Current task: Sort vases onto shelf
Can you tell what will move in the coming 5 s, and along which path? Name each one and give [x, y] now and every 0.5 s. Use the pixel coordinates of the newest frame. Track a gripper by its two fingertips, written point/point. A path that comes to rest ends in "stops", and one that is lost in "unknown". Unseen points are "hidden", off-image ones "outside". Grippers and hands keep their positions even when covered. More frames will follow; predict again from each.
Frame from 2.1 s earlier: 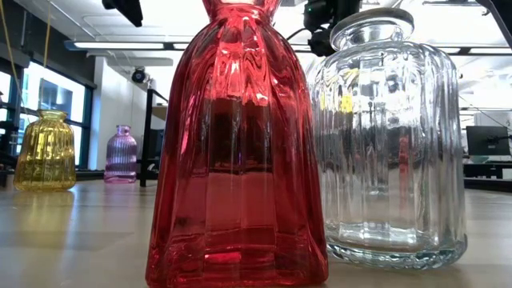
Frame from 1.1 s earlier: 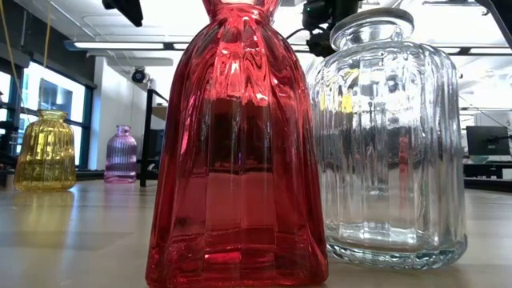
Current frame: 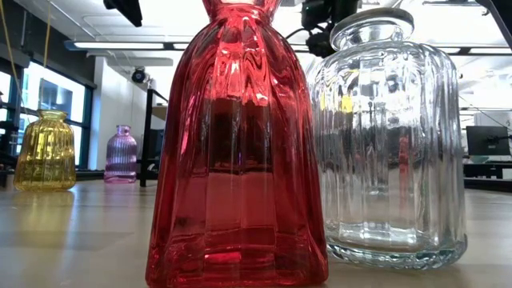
robot's left gripper: [140, 27]/[141, 22] [140, 27]/[141, 22] [140, 27]/[141, 22] [140, 27]/[141, 22] [140, 27]/[141, 22] [140, 27]/[141, 22] [140, 27]/[141, 22] [136, 28]/[136, 24] [125, 31]/[125, 27] [112, 21]/[110, 16] [107, 16]/[105, 12]
robot's right gripper: [333, 87]/[335, 88] [331, 87]/[333, 87] [324, 87]/[326, 87] [322, 88]/[324, 89] [321, 88]/[323, 89] [322, 84]/[325, 85] [323, 77]/[327, 79] [333, 47]/[338, 50] [342, 39]/[347, 42] [339, 13]/[345, 19] [336, 8]/[343, 14]

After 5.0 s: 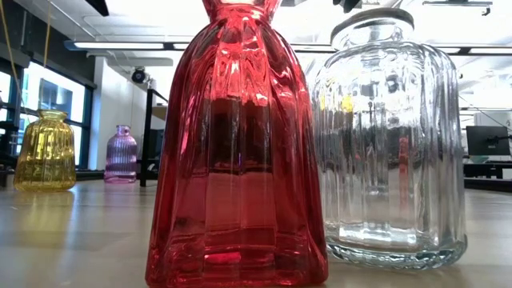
small clear glass vase: hidden hidden hidden hidden hidden hidden hidden [324, 102] [313, 73] [303, 49] [299, 58]
robot's left gripper: [107, 16]/[105, 12] [91, 38]/[89, 34] [89, 38]/[86, 33] [89, 38]/[86, 33] [90, 38]/[87, 33] [90, 38]/[87, 33] [95, 36]/[93, 31] [95, 36]/[93, 31] [97, 36]/[94, 31] stops
robot's right gripper: [336, 8]/[343, 14] [331, 25]/[340, 31] [379, 73]/[386, 75] [366, 78]/[375, 81] [356, 92]/[365, 95] [358, 104]/[367, 107] [357, 110]/[359, 111] [349, 97]/[349, 97] [315, 47]/[315, 47] [308, 22]/[308, 22] [301, 34]/[301, 34]

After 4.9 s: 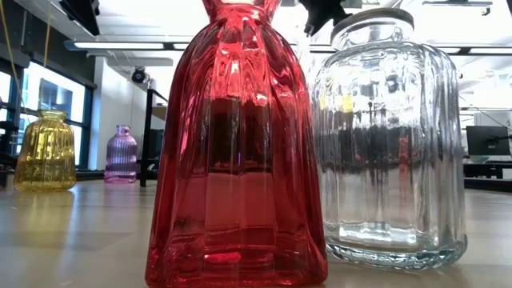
robot's right gripper: [305, 34]/[305, 34] [297, 47]/[297, 47] [293, 55]/[293, 55] [290, 60]/[290, 60] [290, 63]/[290, 63] [290, 62]/[290, 62] [289, 62]/[290, 62] [288, 61]/[291, 65] [284, 60]/[287, 63] [283, 63]/[287, 67] [280, 53]/[284, 57]

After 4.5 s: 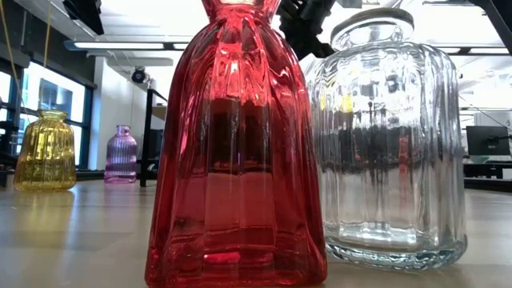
robot's left gripper: [103, 35]/[101, 30] [103, 35]/[101, 30] [103, 35]/[101, 30] [117, 22]/[115, 14] [134, 7]/outside outside outside outside outside outside outside
robot's right gripper: [283, 63]/[287, 67] [280, 53]/[284, 57] [284, 31]/[289, 37] [300, 17]/[305, 23] outside outside outside outside outside [398, 50]/[404, 53] [393, 88]/[401, 89]

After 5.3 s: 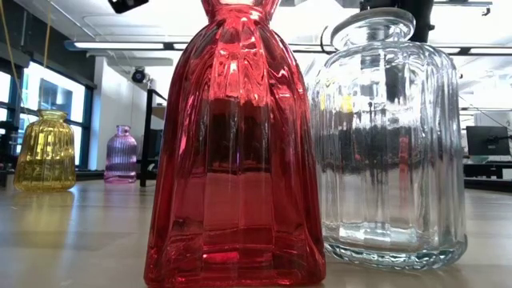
small red glass vase: [403, 158] [403, 158] [403, 158] [403, 158] [403, 158] [403, 158] [403, 158] [401, 153] [397, 140] [395, 118] [391, 91]
robot's left gripper: outside [149, 18]/[146, 7] [151, 45]/[145, 29] [147, 55]/[139, 28] [147, 55]/[139, 29] [147, 55]/[139, 29] [150, 58]/[142, 33] [150, 58]/[142, 33] [150, 58]/[142, 33] [153, 60]/[145, 36] [158, 58]/[149, 34]
robot's right gripper: [396, 101]/[405, 103] [398, 124]/[406, 125] [392, 126]/[399, 127] [392, 126]/[399, 127] [392, 134]/[399, 135] [395, 147]/[402, 147] [399, 147]/[400, 147] [407, 145]/[407, 145] [410, 128]/[410, 128] [426, 95]/[426, 95] [401, 53]/[401, 53]

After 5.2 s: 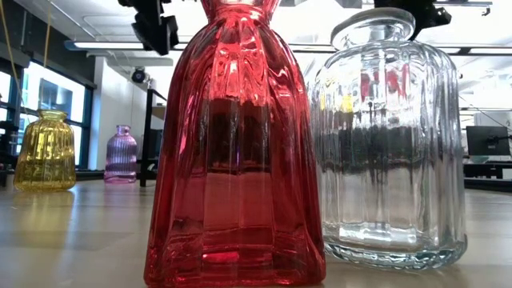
small red glass vase: [389, 81] [393, 64] [346, 45] [294, 31] [266, 20] [256, 16] [256, 16] [259, 15] [252, 11] [245, 7] [243, 6]
robot's left gripper: [167, 54]/[159, 29] [210, 40]/[207, 15] [252, 9]/outside [256, 4]/outside [256, 3]/outside outside outside [258, 5]/outside [257, 4]/outside outside outside
robot's right gripper: [401, 47]/[401, 47] [405, 29]/[405, 29] [354, 25]/[354, 25] [310, 4]/[310, 4] outside outside outside outside outside outside outside

